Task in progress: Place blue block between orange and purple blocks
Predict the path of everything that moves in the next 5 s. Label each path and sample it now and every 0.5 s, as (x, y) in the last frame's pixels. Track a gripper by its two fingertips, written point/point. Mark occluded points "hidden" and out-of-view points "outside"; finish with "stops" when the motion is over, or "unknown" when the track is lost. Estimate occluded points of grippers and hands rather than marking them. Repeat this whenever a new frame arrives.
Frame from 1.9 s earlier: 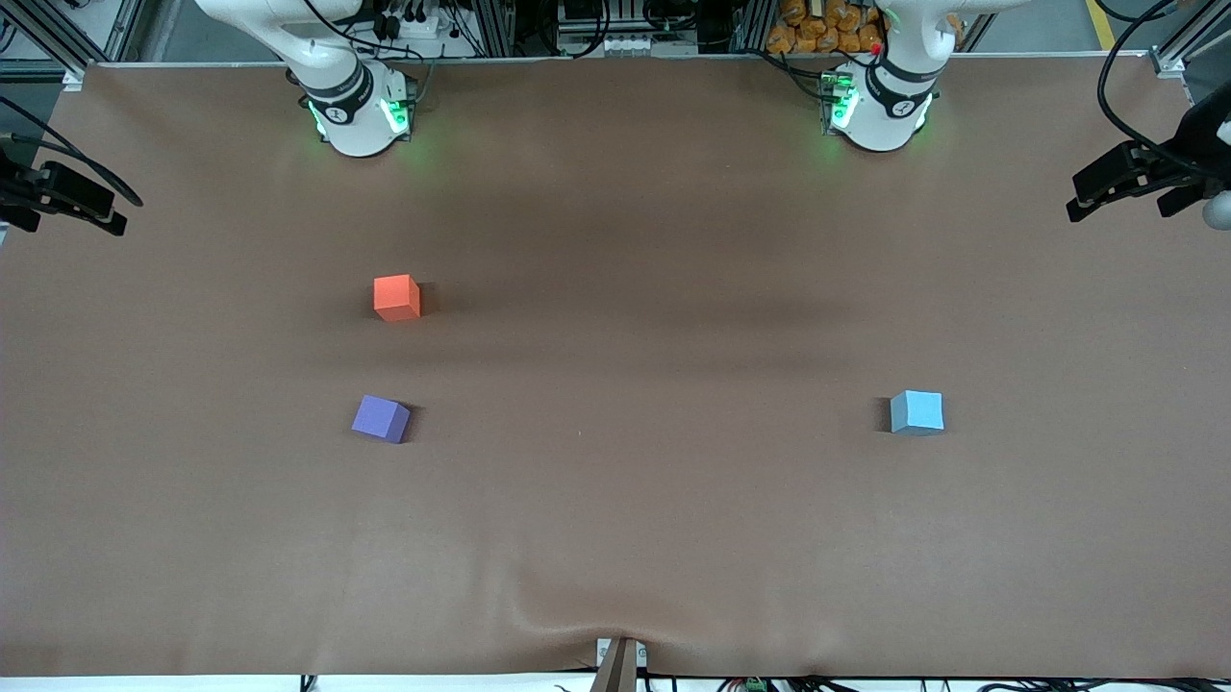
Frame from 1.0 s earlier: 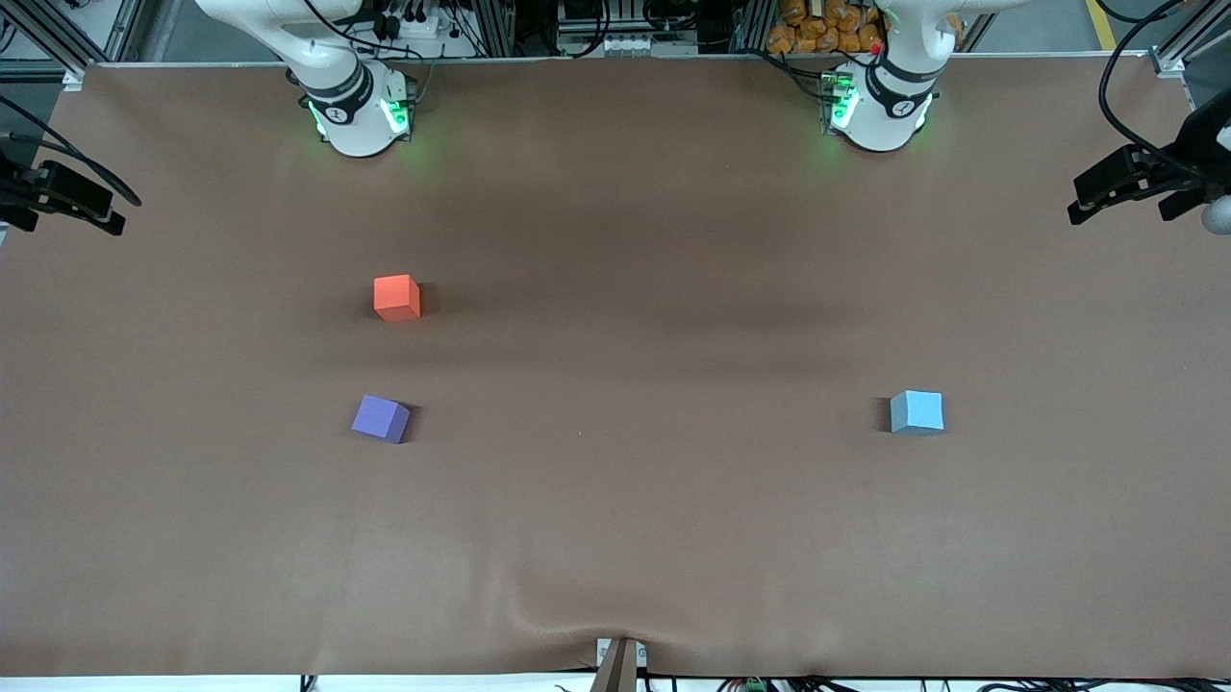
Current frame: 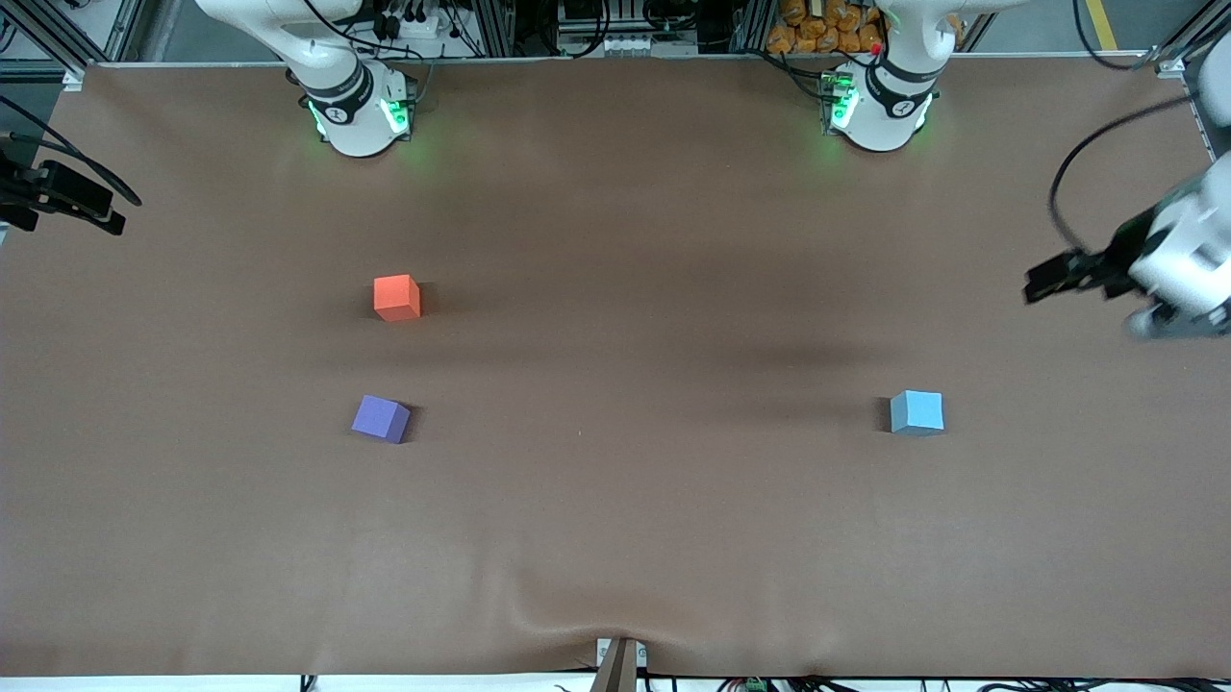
blue block: (917, 411) (917, 411) (917, 411) (917, 411) (914, 411) (855, 404) hidden hidden hidden hidden (585, 348)
robot's left gripper: (1027, 300)/(1099, 295) (948, 367)/(1004, 362) (923, 390)/(977, 392) (899, 411)/(951, 415) (895, 415)/(932, 418) (843, 404)/(873, 409) (645, 347)/(674, 349) (569, 345)/(597, 345) (565, 348)/(615, 347) (690, 361)/(753, 344) (910, 385)/(978, 357)
robot's right gripper: (40, 225)/(121, 228) (41, 224)/(121, 228) (41, 224)/(121, 227) (41, 224)/(121, 227) (41, 224)/(121, 227) (41, 224)/(121, 227) (84, 243)/(161, 242) (226, 289)/(288, 279) (350, 339)/(407, 323) (429, 374)/(482, 357) (520, 375)/(568, 351)

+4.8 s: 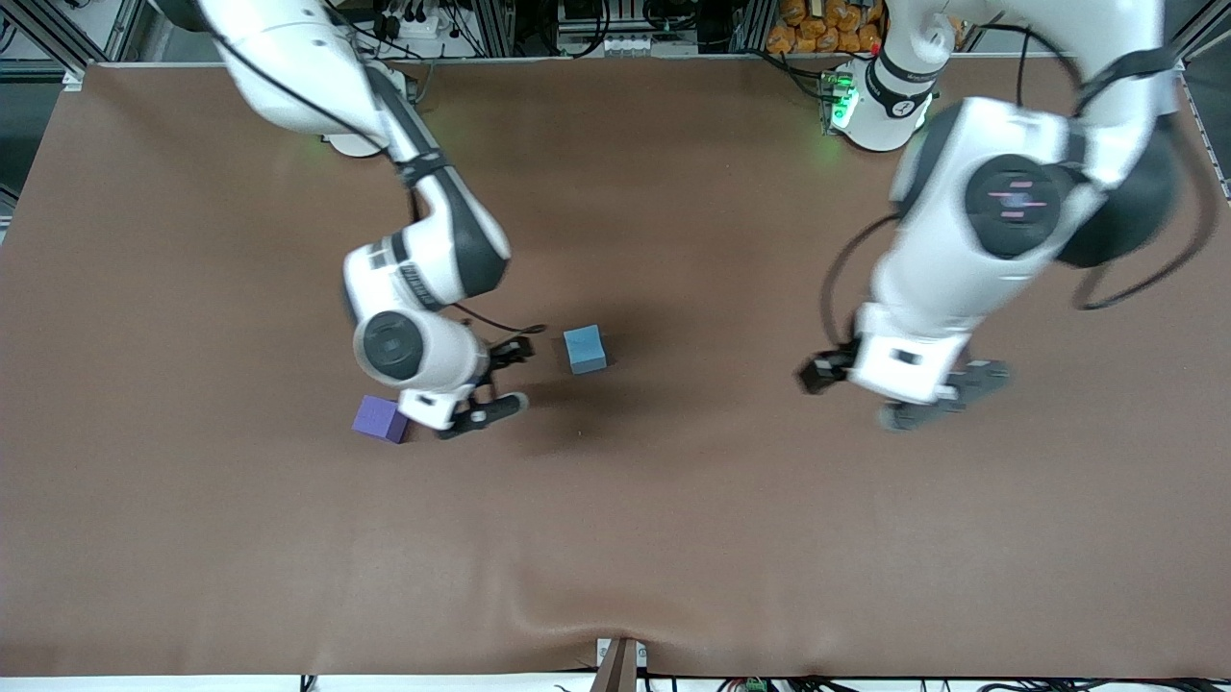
blue block: (585, 348) (585, 348) hidden (569, 349) (477, 355) (407, 344) (369, 360) (364, 365) (375, 355) (387, 354) (390, 352)
robot's left gripper: (821, 387)/(884, 359) (1017, 366)/(1088, 338) (1070, 331)/(1145, 315) (1032, 295)/(1107, 286) (1032, 267)/(1109, 259) (1040, 253)/(1119, 245) (1042, 253)/(1120, 245) (1043, 253)/(1122, 245) stops
robot's right gripper: (473, 377)/(523, 356) (552, 368)/(598, 342) (567, 353)/(612, 332) (561, 356)/(597, 342) (462, 373)/(494, 369) (392, 326)/(420, 326) (357, 360)/(384, 359) (344, 375)/(372, 373) (358, 348)/(385, 346) (375, 349)/(402, 348) (371, 349)/(407, 348)

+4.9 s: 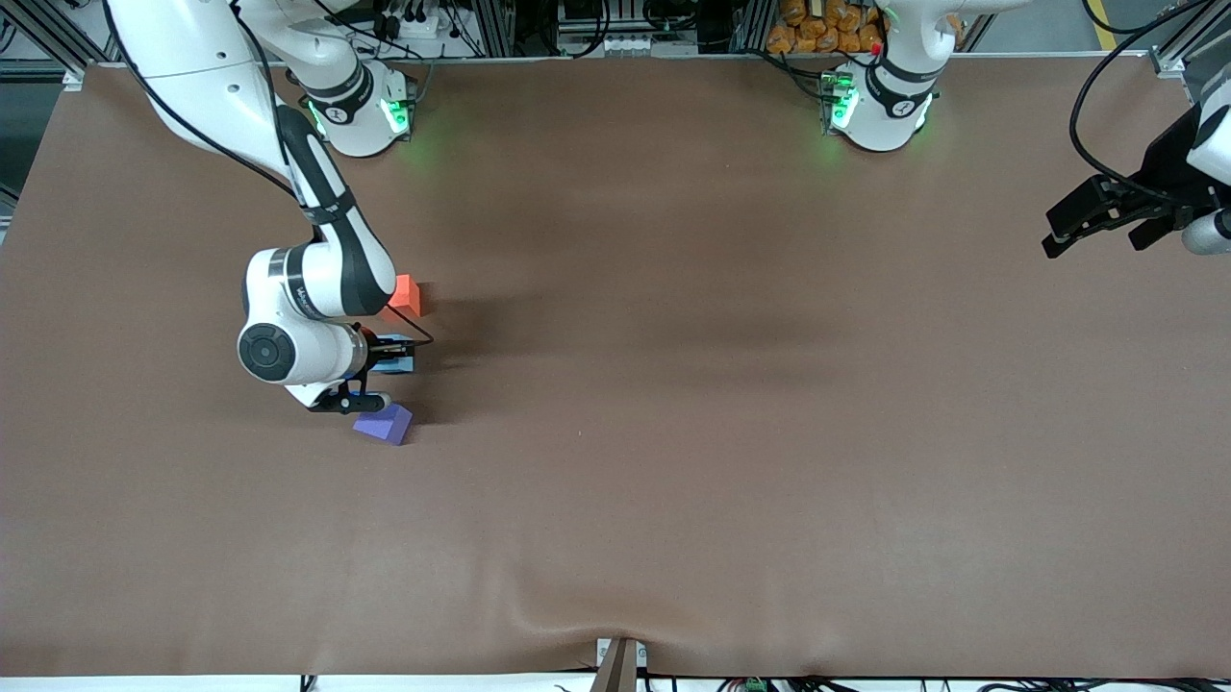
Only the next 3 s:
robot's right gripper: (374, 349)/(406, 348) (342, 355)/(392, 354) (214, 334)/(275, 331) (82, 270)/(158, 264) (22, 197)/(105, 192) stops

